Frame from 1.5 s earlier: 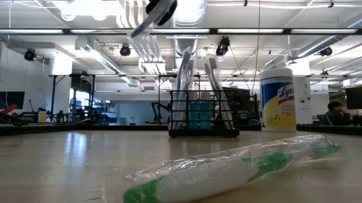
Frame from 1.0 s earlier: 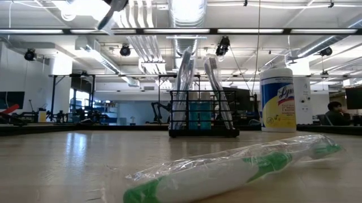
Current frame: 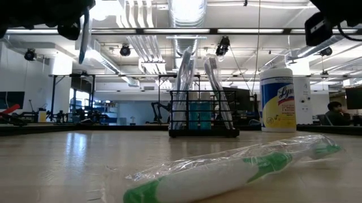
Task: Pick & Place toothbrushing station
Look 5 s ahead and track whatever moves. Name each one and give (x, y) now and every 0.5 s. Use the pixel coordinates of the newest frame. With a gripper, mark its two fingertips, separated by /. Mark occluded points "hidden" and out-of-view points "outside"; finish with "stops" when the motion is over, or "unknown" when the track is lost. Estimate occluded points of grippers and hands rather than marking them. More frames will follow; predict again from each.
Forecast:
blue and white wrapped toothbrush: (86, 26) (85, 24) (83, 22) (77, 31) (76, 37) (76, 38) (76, 38) (76, 38) (80, 34) (97, 15) (140, 14)
robot's left gripper: outside (81, 3)/(80, 2) (88, 4)/(87, 4) (83, 13)/(81, 12) (82, 17)/(81, 16) (83, 19)/(81, 18) (83, 20)/(81, 19) (83, 20)/(81, 19) (86, 19)/(84, 18) outside outside
robot's right gripper: outside (308, 13)/(308, 13) (305, 9)/(305, 9) (305, 8)/(305, 8) (299, 16)/(299, 16) (297, 19)/(297, 19) stops

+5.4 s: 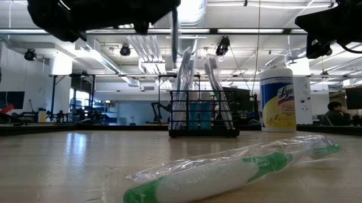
blue and white wrapped toothbrush: (175, 27) (182, 53) (180, 82) (178, 90) (177, 91) stops
robot's left gripper: (179, 1)/(179, 0) (188, 36)/(188, 36) (191, 62)/(192, 61) (191, 62)/(191, 62) (186, 70)/(187, 70) (184, 83)/(184, 83) (185, 83)/(186, 84) (184, 68)/(188, 67) (169, 10)/outside outside outside

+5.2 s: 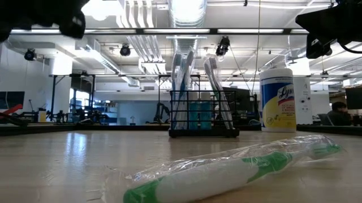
robot's left gripper: outside (85, 15)/(84, 14) (90, 30)/(89, 30) (91, 53)/(91, 53) (90, 41)/(89, 41) (81, 28)/(81, 27) (87, 44)/(87, 44) (95, 51)/(94, 50) (108, 61)/(108, 61) (155, 52)/(155, 51) (218, 51)/(220, 38)
robot's right gripper: (296, 20)/(296, 20) (296, 21)/(295, 21) (296, 21)/(296, 21) (292, 26)/(292, 26) (292, 29)/(292, 29) (292, 28)/(291, 28) (292, 28)/(292, 28) (292, 28)/(292, 28) (292, 28)/(292, 28) (291, 31)/(291, 31) (286, 38)/(286, 38)

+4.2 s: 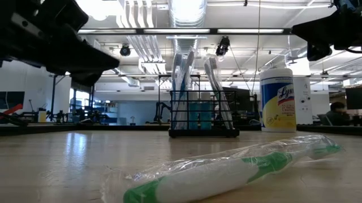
green and white wrapped toothbrush: (232, 171) (231, 172) (230, 172) (230, 173) (235, 163) (239, 154) (243, 152) (251, 86) (168, 29) (109, 17) (97, 23)
robot's left gripper: (118, 61)/(118, 61) (170, 78)/(170, 77) (247, 76)/(257, 59) (271, 152)/(293, 151) (238, 168)/(246, 173) (233, 170)/(234, 174) (240, 164)/(241, 165) (248, 101)/(248, 101) outside outside (107, 1)/outside
robot's right gripper: (291, 30)/(291, 30) (288, 34)/(288, 34) (286, 39)/(286, 39) (285, 44)/(285, 44) (285, 45)/(285, 45) (285, 42)/(285, 43) (285, 39)/(285, 40) (285, 41)/(285, 41) (285, 46)/(285, 46) stops

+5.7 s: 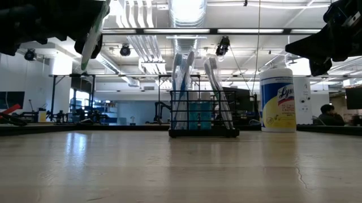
green and white wrapped toothbrush: (97, 26) (110, 18) (132, 6) (184, 2) (197, 4) (184, 2) (184, 3) stops
robot's left gripper: (108, 4)/(107, 3) outside outside outside outside outside outside outside outside outside outside
robot's right gripper: (285, 48)/(285, 48) (284, 49)/(284, 49) (287, 22)/(287, 22) outside outside outside outside outside outside outside outside

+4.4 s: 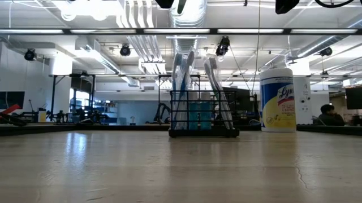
green and white wrapped toothbrush: (182, 3) (181, 4) (181, 4) (180, 4) (180, 5) (180, 5) (183, 5) (189, 5) (204, 4) (230, 5) (239, 6)

